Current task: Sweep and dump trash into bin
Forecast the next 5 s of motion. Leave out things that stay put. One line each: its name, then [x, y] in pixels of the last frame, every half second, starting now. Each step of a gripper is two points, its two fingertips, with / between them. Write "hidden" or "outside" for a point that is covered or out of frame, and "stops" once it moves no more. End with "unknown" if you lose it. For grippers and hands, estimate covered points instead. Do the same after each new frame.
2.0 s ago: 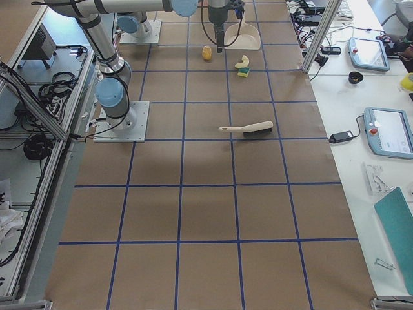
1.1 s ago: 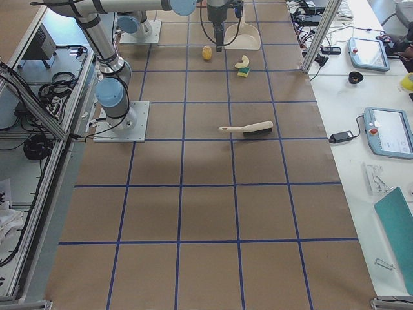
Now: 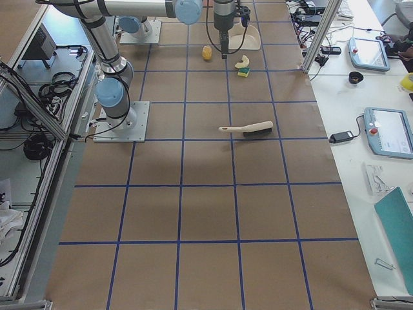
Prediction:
robot's left gripper: outside outside outside outside outside outside [240, 4]/[253, 5] [237, 9]/[250, 10] [233, 12]/[245, 14] [235, 13]/[242, 14] [237, 14]/[242, 14]
robot's right gripper: [224, 46]/[225, 59] [230, 56]/[231, 70] [232, 72]/[235, 86] [233, 89]/[237, 103] [230, 105]/[236, 119] [229, 117]/[235, 130] [222, 121]/[227, 135] [223, 125]/[228, 140] [225, 127]/[229, 142] stops

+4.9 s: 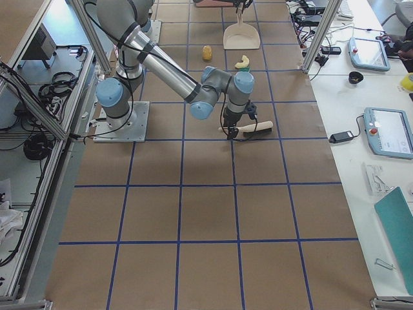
beige hand brush: [250, 129] [250, 129] [250, 129] [250, 129] [250, 129] [250, 129] [251, 126] [253, 120] [250, 106] [247, 89] [244, 75]
robot's right gripper: [225, 128]/[229, 139] [225, 129]/[228, 139] [227, 128]/[230, 138] [228, 128]/[230, 137] [228, 129]/[230, 136] [228, 130]/[230, 135] [229, 130]/[230, 134] [230, 123]/[232, 127] [231, 104]/[232, 108] [225, 82]/[225, 85] [222, 71]/[222, 75]

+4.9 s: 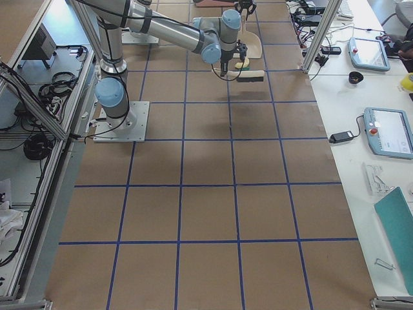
beige hand brush: [244, 76] [245, 74] [244, 73] [242, 73] [239, 74] [237, 74] [237, 69] [238, 65] [237, 60] [236, 55] [236, 52]
pale curved bread piece: [243, 63] [243, 63] [243, 63] [243, 63] [243, 63] [243, 62] [243, 58] [242, 55] [241, 50] [241, 47] [241, 46]
green and yellow sponge: [243, 72] hidden hidden hidden hidden [243, 69] [244, 65] [244, 61] [244, 56] hidden hidden
robot's right gripper: [222, 73]/[222, 76] [221, 69]/[221, 73] [226, 67]/[226, 71] [227, 69]/[227, 73] [220, 73]/[220, 76] [217, 69]/[217, 73] [216, 64]/[215, 68] [218, 60]/[217, 64] [218, 54]/[217, 58] [215, 49]/[215, 53] [217, 46]/[216, 50]

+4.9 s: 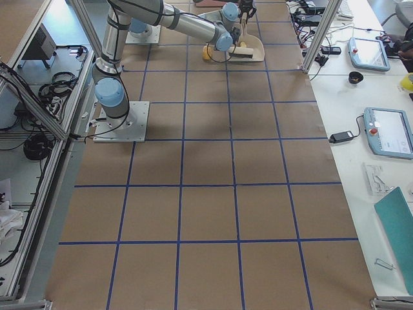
beige hand brush: [236, 52] [238, 54] [240, 56] [236, 57] [228, 57] [219, 56] [208, 59] [204, 59] [201, 59] [202, 55] [202, 52]
beige dustpan: [246, 46] [245, 46] [245, 46] [242, 42] [237, 35] [232, 27] [222, 28] [217, 31] [214, 33] stops
pale curved bread piece: [241, 46] [240, 46] [240, 47] [238, 44] [234, 36] [229, 29] [219, 30] [213, 33] [209, 36] stops
green and yellow sponge: hidden hidden hidden [242, 48] [237, 42] [232, 35] [221, 36] [216, 39] stops
robot's left gripper: [241, 24]/[246, 24] [241, 24]/[246, 24] [241, 24]/[246, 24] [243, 19]/[248, 19] [241, 9]/[246, 9] outside [225, 1]/[230, 2] [220, 10]/[225, 11] [216, 10]/[221, 11] [210, 12]/[215, 13] [208, 12]/[213, 12]
robot's right gripper: [216, 46]/[216, 50] [219, 49]/[218, 52] [220, 55]/[220, 59] [218, 54]/[218, 57] [209, 50]/[209, 53] [195, 51]/[194, 54] [186, 53]/[185, 56] [179, 53]/[178, 56] [181, 51]/[180, 54] [182, 52]/[181, 55] [183, 49]/[182, 52]

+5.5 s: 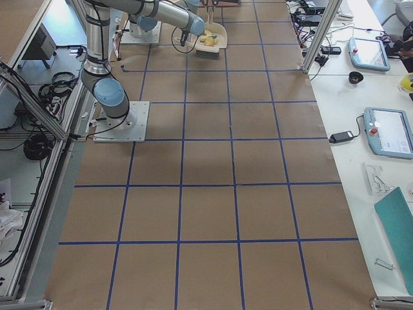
beige hand brush: [202, 49] [204, 43] [205, 38] [206, 39] [206, 43] [209, 45] [212, 48] [216, 52] [225, 59] [235, 66] [242, 78]
orange-yellow potato-like lump: [209, 43] [212, 36] [215, 30] [217, 30] [220, 29] [220, 30] [221, 31] [221, 32] hidden hidden hidden
green and yellow sponge: [213, 40] [216, 38] [220, 37] [223, 38] [226, 35] [227, 36] [227, 38] [227, 39] hidden hidden hidden
robot's right gripper: [184, 43]/[182, 46] [185, 36]/[184, 39] [187, 31]/[186, 35] [187, 33]/[186, 36] [186, 38]/[185, 41] [187, 43]/[187, 46] [188, 46]/[188, 48] [194, 47]/[194, 49] [203, 51]/[202, 53] [213, 63]/[213, 66] [221, 77]/[221, 81]

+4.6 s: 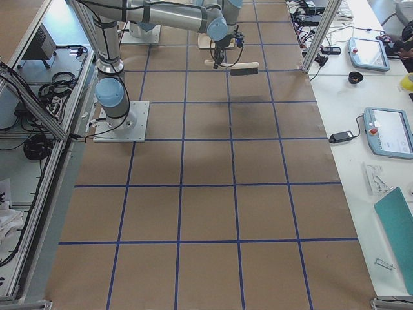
beige hand brush: [237, 67] [243, 82] [250, 96] [252, 108] [251, 116] [252, 120] [253, 125] stops
beige dustpan: [216, 34] [216, 34] [217, 34] [217, 34] [219, 34] [221, 33] [222, 32] [225, 30] [228, 29] stops
orange-yellow potato-like lump: hidden hidden hidden hidden [224, 34] [226, 34] [228, 33] [230, 33] stops
pale curved bread piece: hidden hidden hidden hidden [216, 35] [217, 34] [219, 33] [221, 32] stops
green and yellow sponge: hidden hidden hidden hidden [230, 38] [233, 38] [235, 37] [237, 35] [240, 33] stops
robot's left gripper: [214, 14]/[219, 14] [214, 14]/[220, 13] [213, 14]/[222, 13] [215, 16]/[222, 16] [216, 16]/[221, 16] [216, 17]/[221, 17] [220, 12]/[225, 12] [222, 9]/[227, 9] [223, 9]/[227, 8] [225, 7]/[229, 6] [226, 5]/[230, 3]
robot's right gripper: [215, 66]/[215, 69] [222, 83]/[223, 86] [226, 99]/[227, 103] [230, 109]/[231, 113] [226, 114]/[227, 118] [231, 121]/[231, 125] [231, 123]/[231, 127] stops

